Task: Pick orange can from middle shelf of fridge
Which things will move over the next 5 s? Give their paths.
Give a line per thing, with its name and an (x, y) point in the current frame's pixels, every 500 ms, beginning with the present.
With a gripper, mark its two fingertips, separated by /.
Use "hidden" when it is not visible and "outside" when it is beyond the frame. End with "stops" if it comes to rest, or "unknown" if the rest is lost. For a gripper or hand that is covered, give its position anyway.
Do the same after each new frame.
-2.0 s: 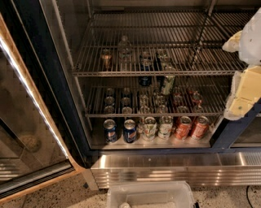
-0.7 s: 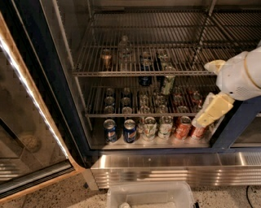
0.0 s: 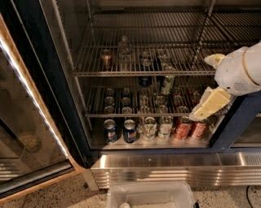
robot gripper: (191, 118)/(205, 59) (179, 118)/(198, 62) (161, 117)/(186, 65) (156, 117)/(184, 65) (151, 116)/(180, 65) (152, 116)/(183, 63) (153, 116)/(186, 60) (146, 124)/(180, 71) (143, 129)/(178, 80) (140, 134)/(176, 88) (131, 130)/(169, 87)

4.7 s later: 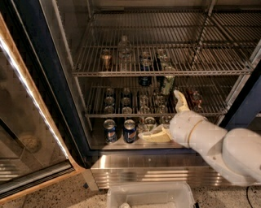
robot gripper: (139, 136)/(175, 91) (127, 127)/(166, 85) (115, 119)/(157, 78) (105, 114)/(150, 76) (99, 115)/(145, 81) (92, 116)/(140, 87) (90, 115)/(137, 90) (90, 115)/(137, 92) (91, 116)/(138, 95) (92, 114)/(138, 95) (92, 108)/(139, 89)

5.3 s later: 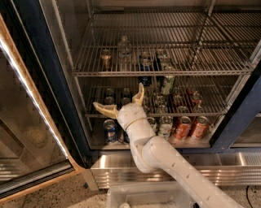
robot gripper: (94, 103)/(141, 83) (95, 96)/(140, 76) (93, 87)/(135, 68) (91, 85)/(133, 66) (87, 83)/(129, 63) (87, 80)/(128, 62) (89, 77)/(131, 64) (89, 77)/(131, 64) (91, 74)/(128, 62) (94, 69)/(126, 61) (95, 67)/(126, 61)

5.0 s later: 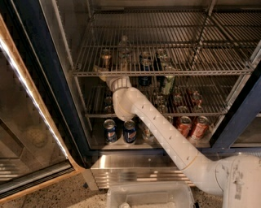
robot gripper: (95, 67)/(126, 61) (95, 64)/(123, 59) (93, 63)/(119, 57) (93, 62)/(118, 57) (94, 62)/(117, 57) (96, 58)/(116, 54) (95, 57)/(117, 53) (95, 57)/(117, 53) (97, 57)/(116, 53) (98, 56)/(114, 54) (98, 57)/(114, 55)

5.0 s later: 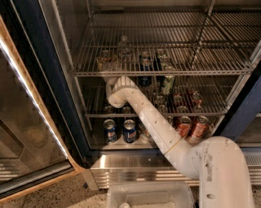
orange can: (106, 60) (106, 62) (106, 65) (105, 64) (105, 63) (104, 65) (104, 69) (106, 71) (106, 74) (108, 77) (108, 81)
robot gripper: (98, 57)/(114, 55) (98, 59)/(113, 57) (97, 62)/(114, 60) (97, 61)/(113, 59) (97, 60)/(113, 58) (96, 63)/(113, 61) (95, 66)/(113, 65) (97, 69)/(114, 67) (97, 72)/(115, 70) (98, 75)/(117, 74) (98, 79)/(118, 77)

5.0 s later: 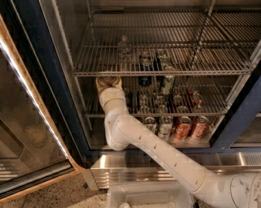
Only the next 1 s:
orange can: (108, 81) (109, 84) (108, 87)

